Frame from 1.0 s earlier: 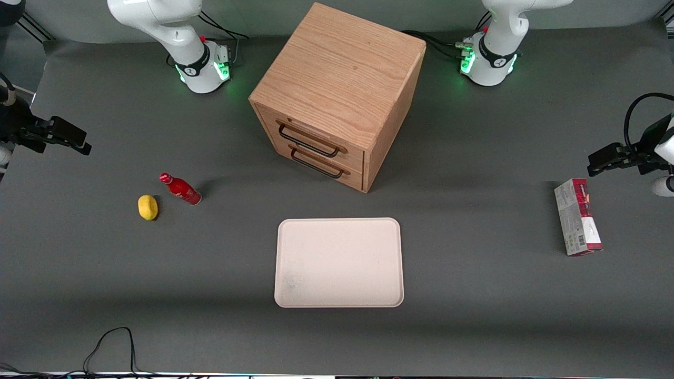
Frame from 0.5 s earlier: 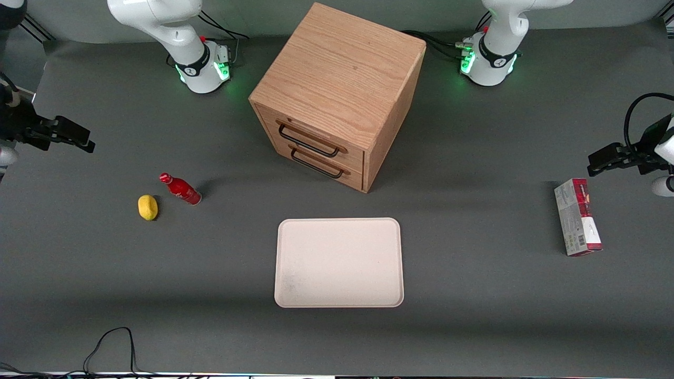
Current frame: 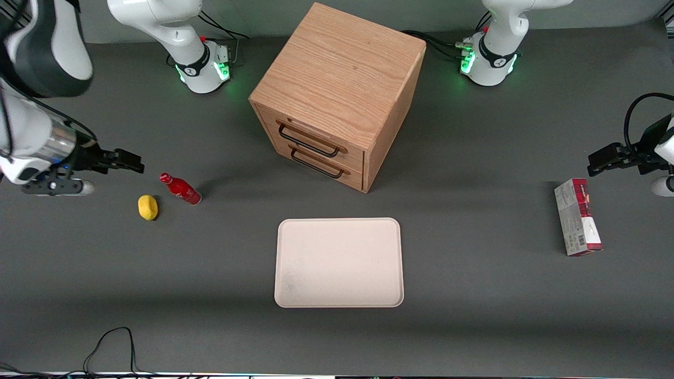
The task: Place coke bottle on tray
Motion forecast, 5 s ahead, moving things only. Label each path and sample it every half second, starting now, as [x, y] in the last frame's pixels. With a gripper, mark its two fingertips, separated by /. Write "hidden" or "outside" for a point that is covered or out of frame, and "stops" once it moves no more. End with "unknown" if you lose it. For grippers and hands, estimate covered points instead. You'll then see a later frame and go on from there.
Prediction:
red coke bottle: [181, 189] [181, 189] [180, 191] [179, 194] [173, 195] [165, 191] [218, 212] [260, 237] [284, 266] [289, 277] [290, 278]
gripper: [109, 170]/[142, 169] [144, 181]/[173, 180] [155, 180]/[182, 178] [165, 183]/[175, 183] [157, 189]/[167, 188] [108, 171]/[121, 171] [175, 201]/[188, 202] [245, 224]/[258, 226] [274, 261]/[285, 263] [275, 271]/[286, 274] [261, 272]/[292, 276]

